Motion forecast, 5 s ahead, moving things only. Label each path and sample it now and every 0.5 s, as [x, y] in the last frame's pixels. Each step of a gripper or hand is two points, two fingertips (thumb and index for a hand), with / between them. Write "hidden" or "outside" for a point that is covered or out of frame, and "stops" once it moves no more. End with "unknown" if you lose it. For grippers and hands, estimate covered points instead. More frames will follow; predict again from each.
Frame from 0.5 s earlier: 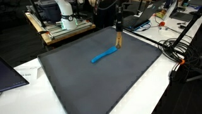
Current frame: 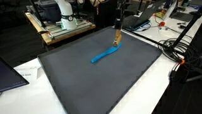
wooden hand roller: [117, 38] [115, 40] [112, 42] [107, 47] [103, 52] [99, 54] [100, 47] [104, 41] [108, 37] [111, 35] [113, 35]
human hand: outside outside outside [120, 6]/[120, 9] [118, 7]/[118, 9] [116, 7]/[117, 9] [115, 7]/[116, 9] [115, 7]/[115, 9] [115, 7]/[115, 9] [118, 7]/[118, 9] [120, 6]/[121, 9]
gripper: [118, 24]/[120, 21] [118, 25]/[121, 22] [113, 29]/[117, 27] [106, 35]/[111, 32] [99, 40]/[106, 37] [92, 42]/[99, 39] [90, 31]/[97, 28] [98, 24]/[104, 22] [102, 22]/[107, 21] [106, 22]/[110, 20] [108, 22]/[111, 20]

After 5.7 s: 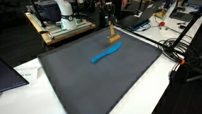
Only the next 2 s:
wooden hand roller: [113, 35] [119, 30] [123, 26] [123, 21] [114, 13]
human hand: [122, 6]/[122, 9] [122, 6]/[123, 9] outside outside [116, 8]/[117, 10]
gripper: [109, 22]/[113, 21] [115, 17]/[118, 16] [119, 12]/[122, 12] [121, 6]/[122, 6] outside

